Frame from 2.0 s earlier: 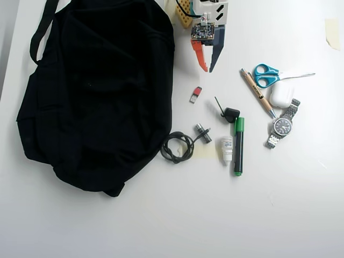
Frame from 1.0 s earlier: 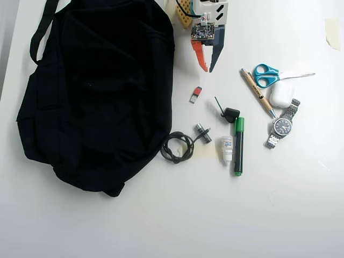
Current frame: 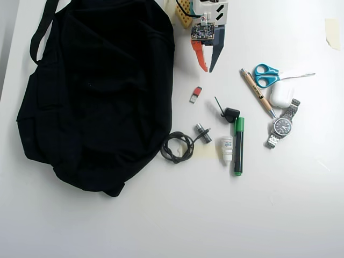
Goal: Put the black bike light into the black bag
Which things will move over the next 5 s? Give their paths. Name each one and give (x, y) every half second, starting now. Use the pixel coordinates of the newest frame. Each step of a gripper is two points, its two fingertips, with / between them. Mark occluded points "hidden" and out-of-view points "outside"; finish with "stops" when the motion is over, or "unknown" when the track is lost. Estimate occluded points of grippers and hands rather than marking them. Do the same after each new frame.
orange and grey gripper: (206, 71)/(210, 72) (207, 72)/(211, 73) (210, 77)/(214, 77) (211, 78)/(224, 75) (214, 81)/(231, 78) (216, 88)/(233, 85) (215, 100)/(231, 95) (215, 111)/(229, 106) (216, 117)/(230, 112) (222, 114)/(232, 110) (223, 112)/(233, 108)

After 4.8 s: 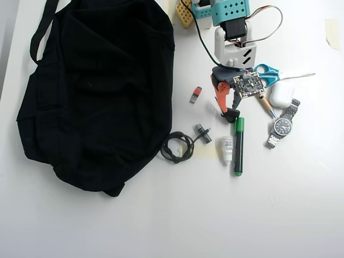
orange and grey gripper: (225, 112)/(234, 109) (219, 112)/(232, 107) (214, 111)/(231, 106) (210, 113)/(229, 109) (218, 114)/(232, 110) (228, 112)/(232, 111) (228, 113)/(232, 112) (227, 113)/(232, 112) (226, 111)/(230, 109) (218, 112)/(229, 109) (220, 113)/(237, 108)

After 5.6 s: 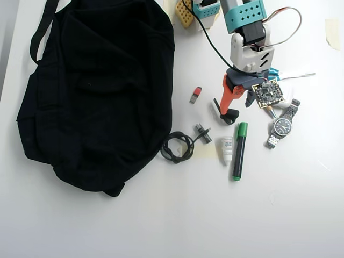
black bike light with strap: (228, 114) (228, 114) (228, 114) (228, 114) (228, 114) (228, 118) (235, 122) (238, 124) (235, 121) stops
black marker with green cap: (240, 151) (240, 151) (240, 151) (240, 151) (240, 151) (240, 151) (251, 156) (256, 159) stops
orange and grey gripper: (223, 114)/(247, 107) (220, 113)/(246, 106) (215, 112)/(244, 105) (214, 115)/(241, 108) (216, 118)/(240, 112) (220, 120)/(238, 116) (230, 124)/(242, 120) (235, 125)/(243, 122) (234, 119)/(240, 117) (225, 117)/(237, 114) (214, 118)/(236, 114)

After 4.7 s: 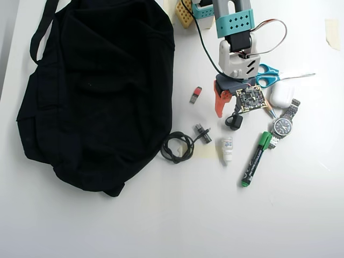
black bike light with strap: (235, 120) (235, 120) (235, 120) (235, 120) (235, 120) (235, 120) (235, 120) (236, 120) (238, 119) (235, 112) (222, 97)
orange and grey gripper: (220, 117)/(236, 114) (210, 118)/(236, 114) (219, 122)/(245, 116) (223, 125)/(252, 119) (218, 125)/(249, 119) (215, 126)/(246, 121) (211, 127)/(242, 121) (220, 129)/(243, 122) (229, 130)/(244, 124) (225, 122)/(241, 117) (210, 108)/(227, 103)

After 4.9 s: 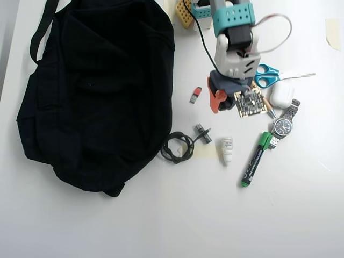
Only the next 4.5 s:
black bike light with strap: (227, 102) (199, 77) (161, 72) (116, 80) hidden (109, 74) stops
orange and grey gripper: (216, 113)/(233, 107) (188, 89)/(204, 86) (151, 82)/(166, 82) (109, 85)/(123, 90) (96, 91)/(108, 100) (222, 26)/(230, 28) (249, 11)/(254, 10) (232, 64)/(236, 63) (219, 71)/(223, 71) (216, 68)/(220, 68)

